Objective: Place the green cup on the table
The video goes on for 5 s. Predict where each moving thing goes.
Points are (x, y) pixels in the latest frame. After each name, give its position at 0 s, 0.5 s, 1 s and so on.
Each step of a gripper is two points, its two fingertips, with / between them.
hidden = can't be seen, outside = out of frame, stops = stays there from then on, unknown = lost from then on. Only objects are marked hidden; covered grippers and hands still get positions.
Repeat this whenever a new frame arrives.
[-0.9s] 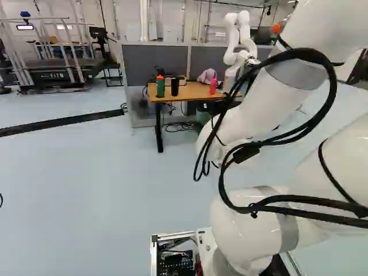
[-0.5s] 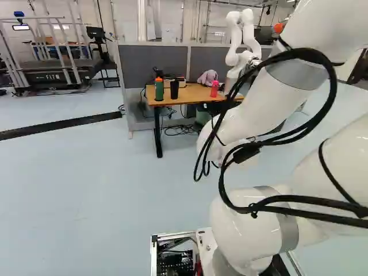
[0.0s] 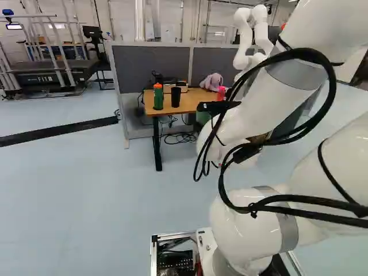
green cup: (205, 119) (205, 119) (205, 114) (206, 106) (206, 97) (204, 93) hidden hidden hidden hidden hidden
robot gripper: (197, 125)/(215, 125) (197, 125)/(215, 125) (197, 120)/(215, 120) (198, 111)/(215, 111) (198, 101)/(214, 101) (197, 97)/(212, 97) (195, 96)/(210, 96) (193, 96)/(207, 96) (192, 99)/(205, 99) (191, 102)/(204, 102) (191, 105)/(204, 105)

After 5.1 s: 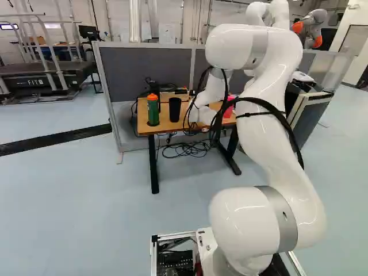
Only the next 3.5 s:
robot gripper: (191, 106)/(204, 106) (186, 106)/(209, 106) (187, 105)/(210, 105) (187, 106)/(210, 106) (186, 109)/(211, 109) (186, 110)/(212, 110) (187, 112)/(214, 112) (187, 114)/(216, 114)

